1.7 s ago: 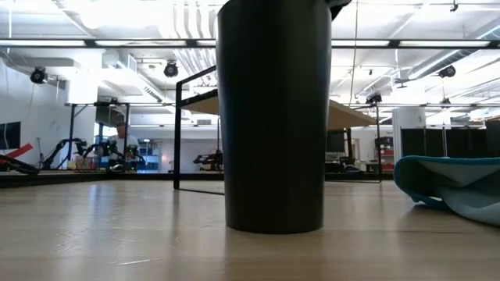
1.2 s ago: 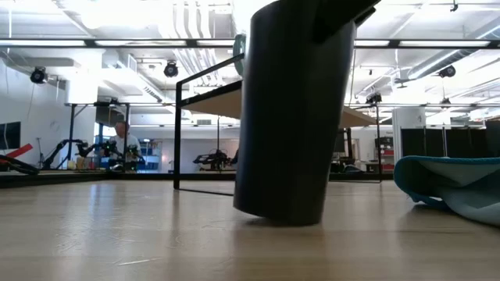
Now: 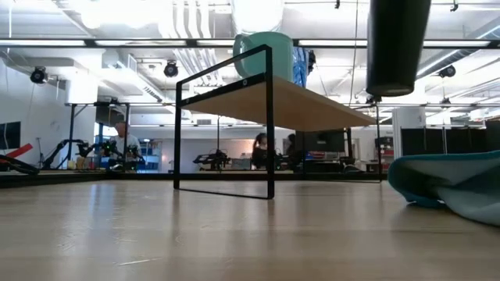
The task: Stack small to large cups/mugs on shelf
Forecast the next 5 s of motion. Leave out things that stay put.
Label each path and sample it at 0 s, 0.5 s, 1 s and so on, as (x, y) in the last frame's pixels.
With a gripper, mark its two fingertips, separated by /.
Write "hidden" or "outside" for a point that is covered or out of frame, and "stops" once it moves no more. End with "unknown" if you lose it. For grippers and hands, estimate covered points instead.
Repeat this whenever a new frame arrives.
tall black cup: (396, 36) (377, 50) (357, 64) (337, 78) (335, 80) (333, 81) (334, 81) (330, 81) (325, 83) stops
robot's right gripper: outside (361, 18)/(361, 18) (330, 36)/(330, 36) (332, 52)/(332, 52) (322, 65)/(322, 65) (332, 61)/(332, 61) (332, 60)/(332, 60) (330, 61)/(330, 63) (319, 50)/(320, 52) outside (293, 20)/(293, 20)

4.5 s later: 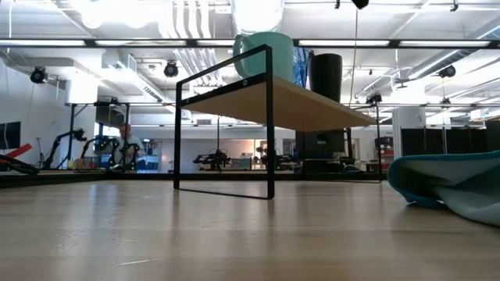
robot's left gripper: outside outside (223, 44)/(223, 44) (254, 74)/(254, 74) (268, 71)/(268, 71) (270, 68)/(270, 68) (248, 54)/(248, 54) (240, 57)/(240, 57) (241, 58)/(241, 58) (239, 62)/(239, 62) (234, 73)/(234, 73)
robot's right gripper: outside (293, 20)/(293, 20) (297, 10)/(297, 10) (304, 13)/(304, 13) (304, 13)/(304, 13) (304, 13)/(304, 13) (323, 9)/(323, 9) (314, 16)/(314, 16) (297, 26)/(297, 26) (283, 46)/(283, 46) (275, 48)/(275, 48)

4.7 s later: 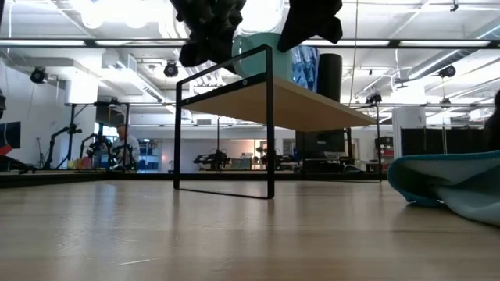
robot's left gripper: (237, 67)/(237, 67) (233, 73)/(233, 73) (220, 30)/(220, 30) outside outside outside outside outside (135, 1)/(135, 1) (117, 9)/(117, 9) (117, 43)/(117, 43)
robot's right gripper: (282, 49)/(282, 49) (276, 47)/(276, 48) outside outside outside outside (342, 15)/(342, 15) outside (383, 7)/(383, 7) outside (404, 23)/(404, 23)

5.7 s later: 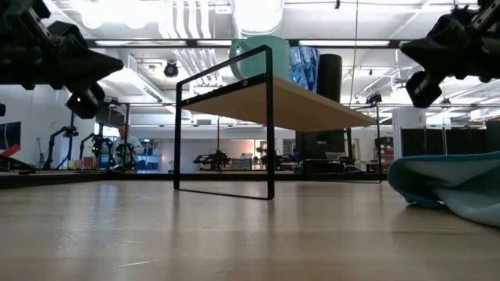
robot's right gripper: (401, 45)/(401, 45) (403, 70)/(403, 70) (403, 71)/(403, 71) (403, 72)/(403, 72) (403, 72)/(403, 72) (401, 63)/(401, 63) (399, 66)/(398, 66) (398, 68)/(398, 68) stops

